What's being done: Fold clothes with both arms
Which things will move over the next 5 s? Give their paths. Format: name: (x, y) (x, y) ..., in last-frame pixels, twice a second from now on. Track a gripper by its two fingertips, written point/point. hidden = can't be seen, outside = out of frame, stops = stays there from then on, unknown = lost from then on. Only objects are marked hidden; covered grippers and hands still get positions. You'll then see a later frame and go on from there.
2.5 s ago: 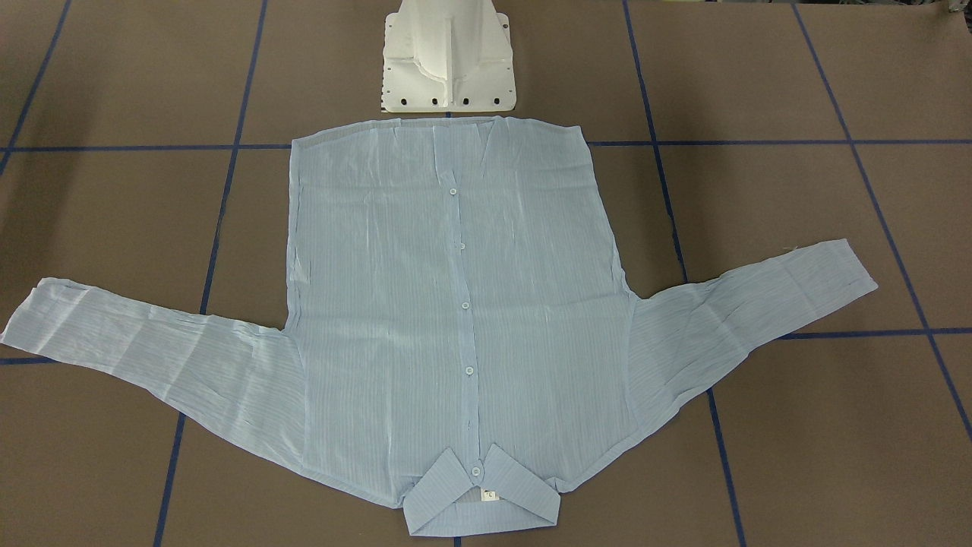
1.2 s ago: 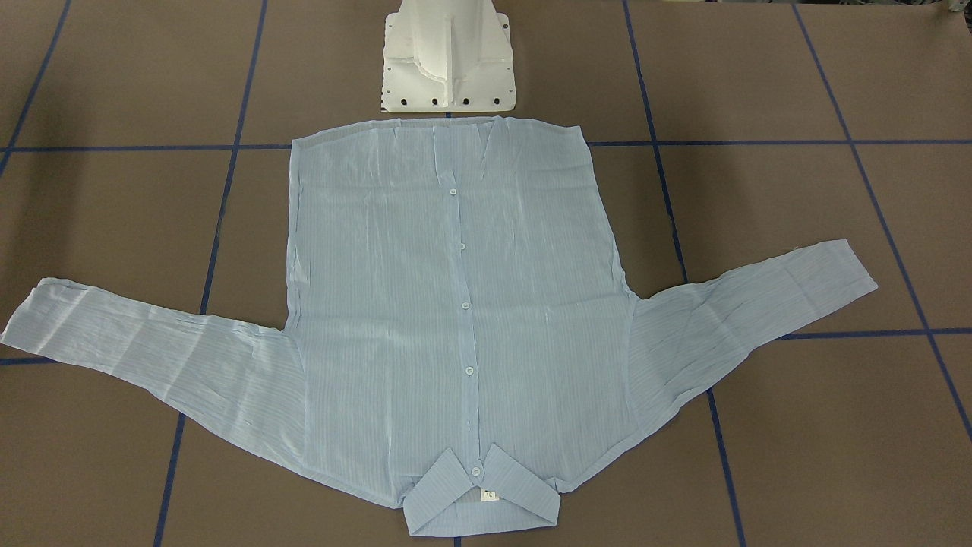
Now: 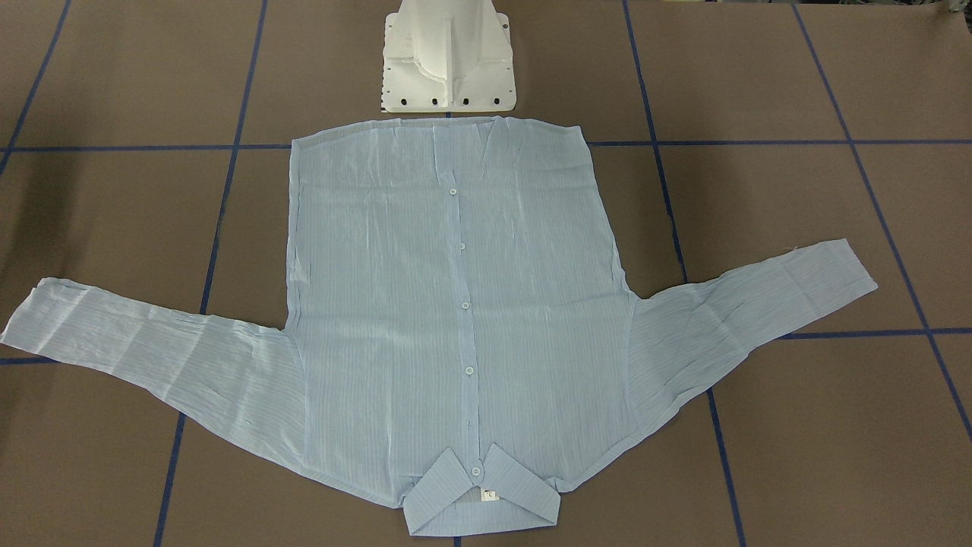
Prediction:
light blue button-up shirt: (454, 316) (454, 316) (454, 316) (454, 316) (455, 316) (458, 316) (462, 316) (470, 317) (476, 317) stops
robot's right gripper: outside (25, 313)/outside (34, 320)/outside (33, 321)/outside (19, 323)/(17, 323) (24, 324)/(23, 324) (99, 321)/(99, 321) (299, 321)/(298, 321) (464, 335)/(464, 335) (547, 317)/(547, 317) (568, 300)/(561, 301)

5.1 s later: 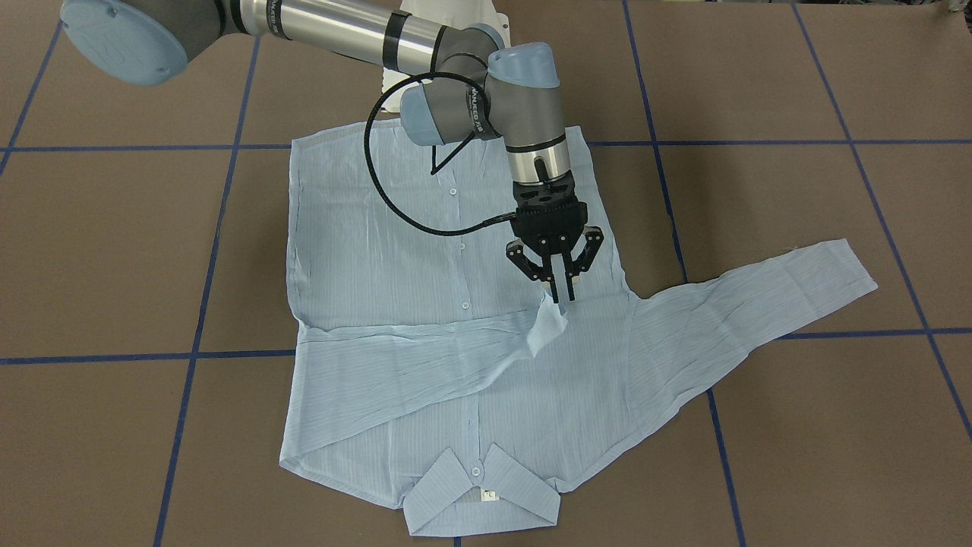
robot's left gripper: outside outside outside outside/(943, 206) (933, 238)/(889, 229) (886, 242)/(857, 238) (858, 244)/(829, 239) (853, 244)/(825, 240) (851, 246)/(827, 243) (841, 247)/(840, 247) (825, 243)/(825, 243)
robot's right gripper: (572, 299)/(558, 302) (587, 301)/(534, 307) (434, 371)/(364, 375) (164, 382)/(83, 401) (19, 346)/outside (3, 330)/outside outside outside outside stops

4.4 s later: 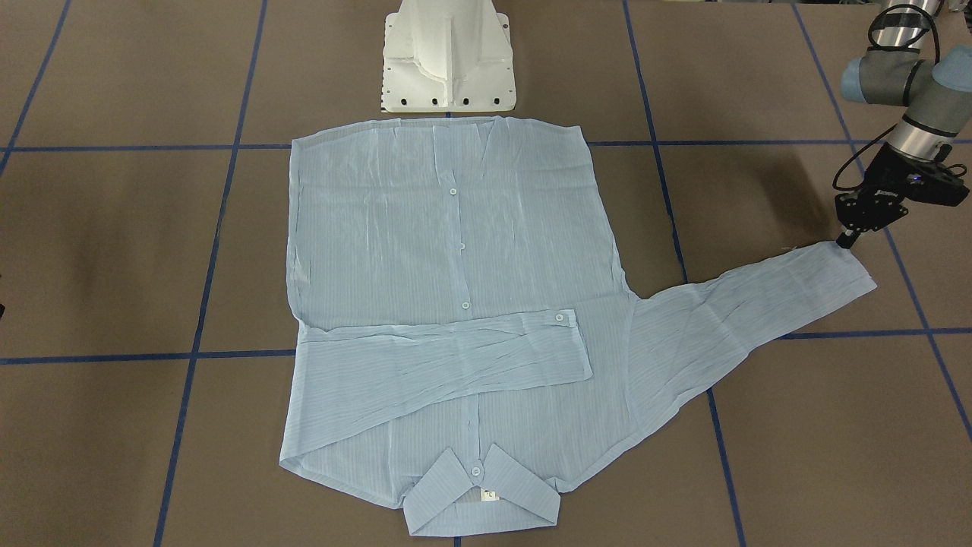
light blue button-up shirt: (483, 316) (481, 317) (478, 317) (473, 318) (464, 318) stops
robot's left gripper: (842, 247)/(839, 247) (830, 244)/(830, 244) (786, 255)/(786, 255) (681, 300)/(680, 300) (503, 303)/(503, 303) (431, 294)/(431, 293) (409, 293)/(387, 286) (452, 270)/(399, 249) (522, 222)/(469, 200) (576, 176)/(528, 163) (589, 143)/(545, 136)
robot's right gripper: outside outside outside outside outside outside outside (57, 293)/outside (226, 227)/(167, 227) (293, 156)/(243, 156) (299, 149)/(250, 148)

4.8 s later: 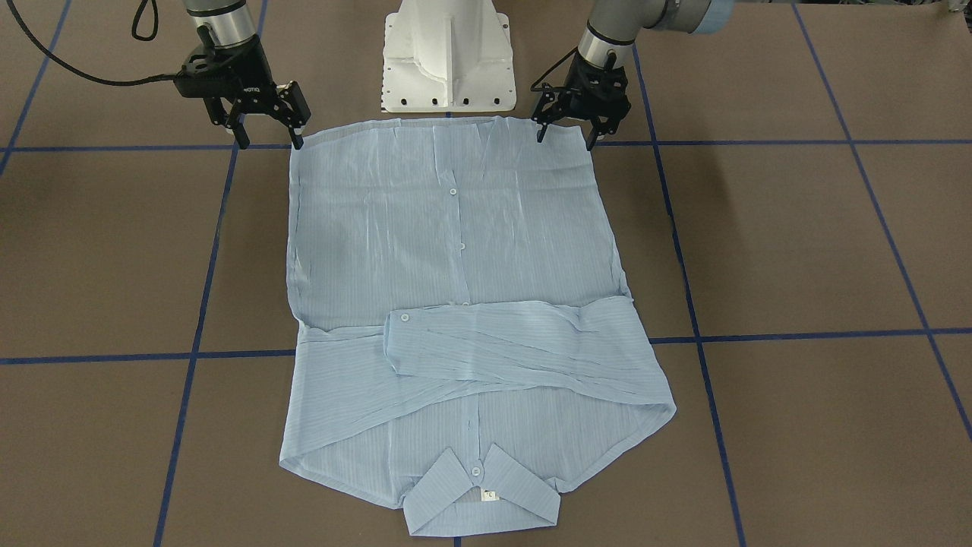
light blue button-up shirt: (463, 318) (463, 318) (463, 318) (463, 318) (463, 318) (463, 318) (463, 318) (463, 318) (463, 318) (463, 318) (459, 293)
robot's left gripper: (585, 150)/(540, 142) (595, 134)/(551, 130) (582, 131)/(556, 129) (572, 134)/(570, 134) (574, 136)/(573, 136) (572, 137)/(572, 137) (572, 140)/(571, 140) (571, 141)/(571, 141) (573, 142)/(573, 142) (572, 142)/(572, 142) (566, 113)/(565, 113)
robot's right gripper: (299, 149)/(249, 149) (300, 148)/(250, 148) (300, 148)/(250, 148) (301, 149)/(251, 149) (300, 149)/(251, 149) (302, 149)/(256, 146) (308, 155)/(278, 153) (307, 158)/(281, 157) (308, 151)/(291, 150) (299, 149)/(299, 149) (284, 114)/(283, 114)

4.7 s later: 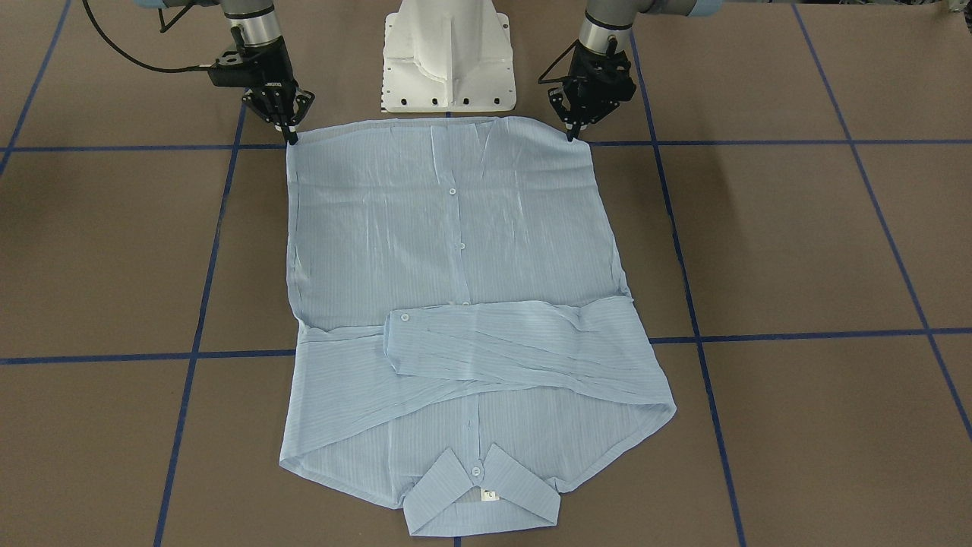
light blue button-up shirt: (463, 318) (457, 277) (450, 237) (448, 239) (452, 280) (454, 309) stops
robot's left gripper: (570, 139)/(570, 139) (566, 76)/(566, 76) outside (568, 83)/(568, 83) (614, 168)/(613, 168) (623, 282)/(623, 282) (639, 355)/(639, 355) (628, 353)/(628, 353) (634, 330)/(607, 329) (647, 263)/(596, 251) (620, 235)/(574, 226)
robot's right gripper: (293, 143)/(293, 143) (277, 84)/(277, 84) (263, 33)/(263, 33) (275, 78)/(274, 78) (261, 144)/(261, 144) (277, 261)/(277, 261) (286, 336)/(286, 336) (287, 346)/(286, 346) (307, 341)/(275, 333) (308, 326)/(250, 317) (309, 324)/(250, 315)

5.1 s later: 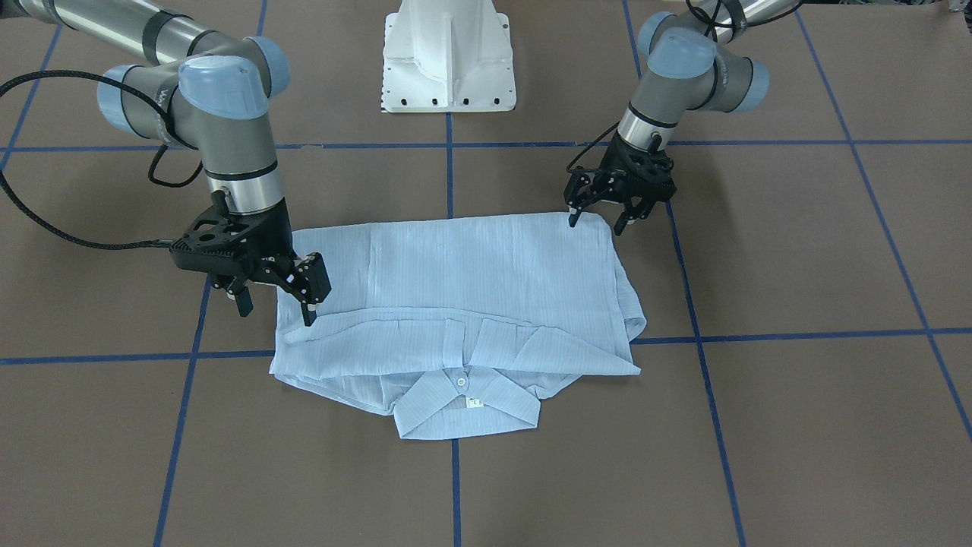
light blue button-up shirt: (457, 315) (457, 315) (460, 314) (506, 313) (577, 336) (618, 357) (630, 370) (641, 381) stops
robot's left gripper: (615, 233)/(572, 225) (596, 227)/(569, 222) (584, 225)/(584, 225) (650, 250)/(649, 250) (757, 332)/(756, 332) (800, 461)/(798, 461) (841, 490)/(796, 482) (881, 477)/(799, 456) (883, 472)/(802, 451) stops
robot's right gripper: (309, 323)/(251, 315) (309, 323)/(251, 315) (310, 323)/(251, 315) (316, 321)/(257, 312) (329, 314)/(271, 307) (360, 305)/(301, 300) (407, 317)/(350, 309) (486, 347)/(437, 327) (518, 343)/(476, 324) (525, 350)/(486, 334) (522, 348)/(489, 335)

